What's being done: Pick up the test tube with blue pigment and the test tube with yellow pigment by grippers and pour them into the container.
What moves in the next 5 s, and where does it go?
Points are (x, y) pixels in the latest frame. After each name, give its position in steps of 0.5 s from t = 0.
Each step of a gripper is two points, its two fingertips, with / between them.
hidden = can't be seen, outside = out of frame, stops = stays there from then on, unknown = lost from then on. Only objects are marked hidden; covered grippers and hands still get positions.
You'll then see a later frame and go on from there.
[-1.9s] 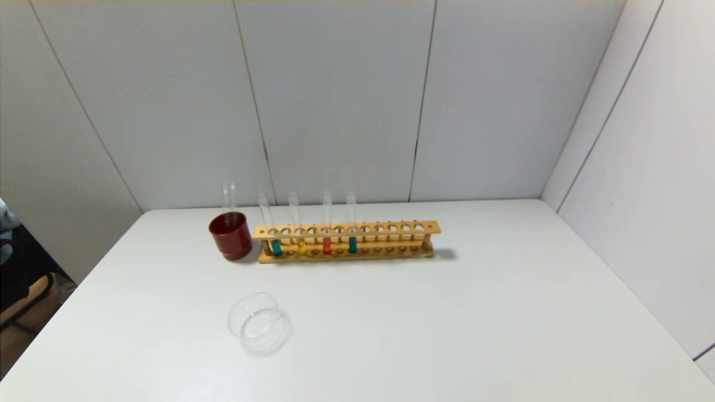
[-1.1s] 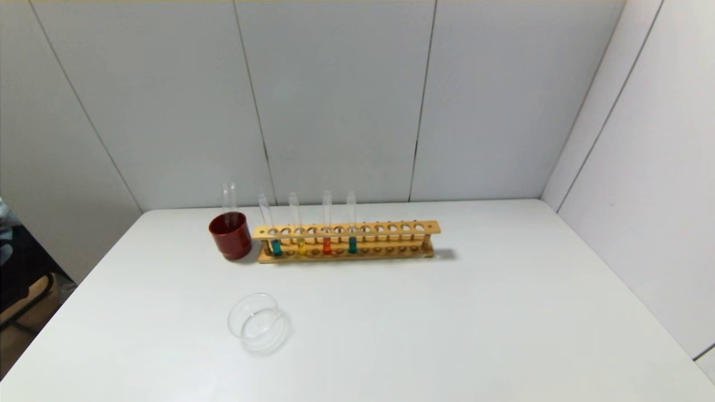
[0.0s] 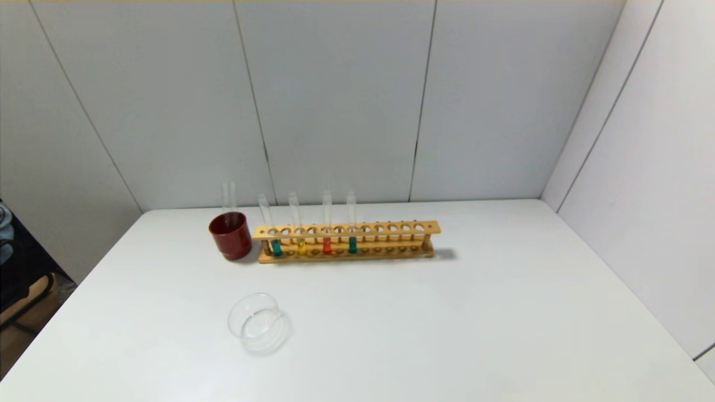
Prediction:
test tube with blue pigment: (270, 224) (270, 224) (270, 224) (270, 224) (270, 224) (270, 224) (270, 224) (268, 219) (260, 203) (253, 186) (215, 166)
robot's left gripper: outside (36, 200)/(107, 213) (167, 201)/(219, 206) (214, 210)/(258, 214) (227, 212)/(269, 214) (240, 206)/(280, 208) (246, 210)/(283, 212) (266, 212)/(276, 213) (268, 212)/(274, 212) (258, 182)/(264, 183) (211, 149)/(220, 150)

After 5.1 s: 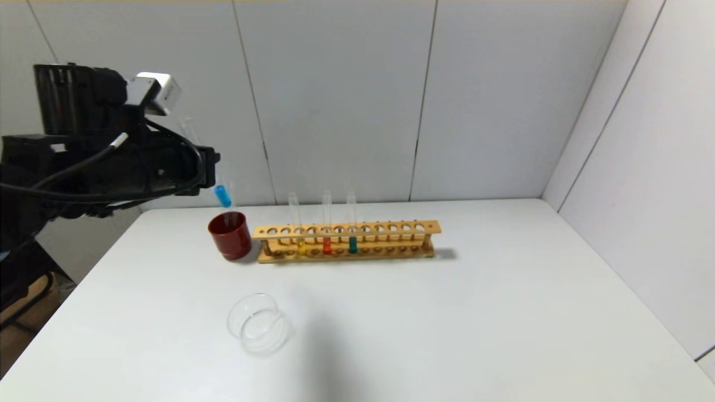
test tube with blue pigment: (207, 163) (147, 199) (113, 265) (140, 263) (153, 249) (157, 247) (160, 251) (170, 253) (194, 250) (219, 246) (229, 248)
robot's left gripper: (203, 149)/(212, 150) (145, 187)/(156, 189) (118, 247)/(130, 251) (158, 253)/(166, 260) (165, 235)/(169, 244) (172, 245)/(174, 255) (170, 246)/(172, 256) (181, 242)/(181, 252) (203, 243)/(202, 252) (231, 234)/(231, 242) (237, 242)/(235, 250)

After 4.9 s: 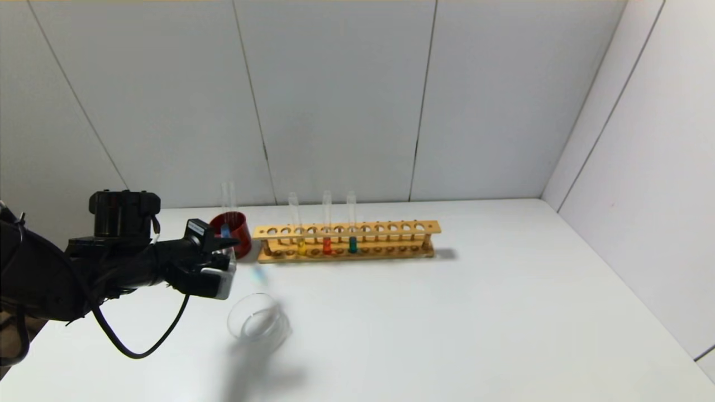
robot's left gripper: (237, 242)/(235, 250) (238, 240)/(236, 248) (238, 243)/(236, 250) (240, 249)/(237, 256) (242, 248)/(239, 254) (243, 247)/(239, 253) (243, 245)/(239, 250) (248, 243)/(244, 248) (249, 240)/(245, 244) (249, 235)/(245, 239) (249, 229)/(244, 233)

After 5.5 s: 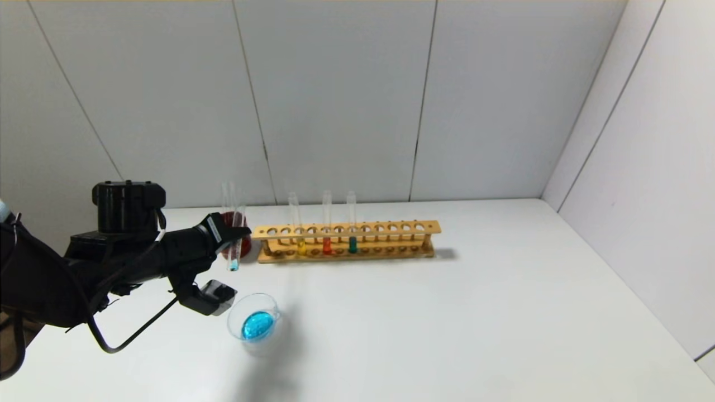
test tube with blue pigment: (237, 237) (237, 237) (239, 235) (240, 226) (230, 222) (215, 221) (195, 208) (177, 183) (173, 176) (189, 188) (199, 201)
robot's left gripper: (247, 230)/(242, 234) (248, 234)/(243, 237) (245, 232)/(239, 235) (249, 225)/(243, 228) (245, 225)/(239, 228) (225, 211)/(221, 217) (194, 201)/(198, 209) (187, 169)/(196, 172) (171, 161)/(180, 161) (186, 178)/(194, 177) (193, 188)/(200, 188)

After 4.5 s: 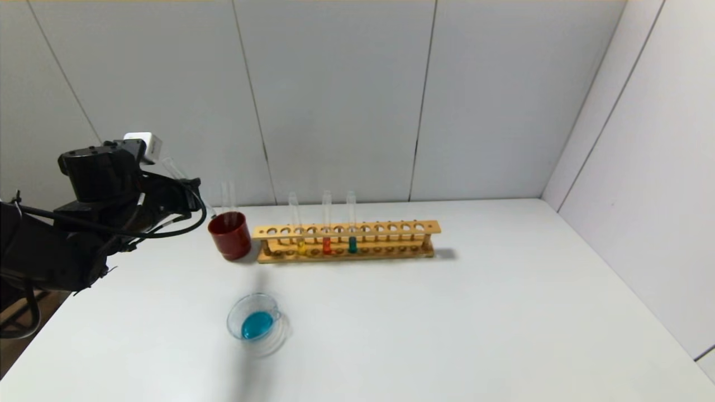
test tube with blue pigment: (190, 189) (199, 201) (208, 207) (211, 215) (214, 223) (217, 228) (217, 228) (217, 228) hidden hidden hidden
robot's left gripper: (186, 178)/(194, 178) (194, 189)/(201, 189) (200, 194)/(207, 193) (201, 193)/(211, 192) (188, 188)/(226, 186) (188, 170)/(235, 169) (203, 214)/(259, 220) (225, 231)/(281, 229) (254, 220)/(305, 218) (260, 209)/(305, 207) (270, 210)/(313, 208)

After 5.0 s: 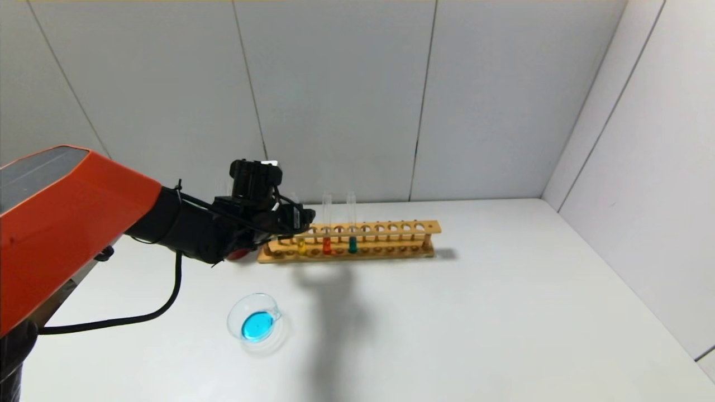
test tube with yellow pigment: (298, 223) (298, 223) (298, 221) (297, 213) (293, 172) (274, 151) (247, 182) (247, 213) (263, 224) (256, 236) (255, 244)
robot's left gripper: (270, 210)/(313, 208) (284, 210)/(310, 210) (299, 212)/(306, 213) (298, 194)/(304, 195) (293, 155)/(300, 156) (275, 135)/(283, 137) (248, 164)/(257, 167) (248, 202)/(256, 207) (266, 211)/(272, 218) (261, 228)/(266, 236) (260, 233)/(263, 242)

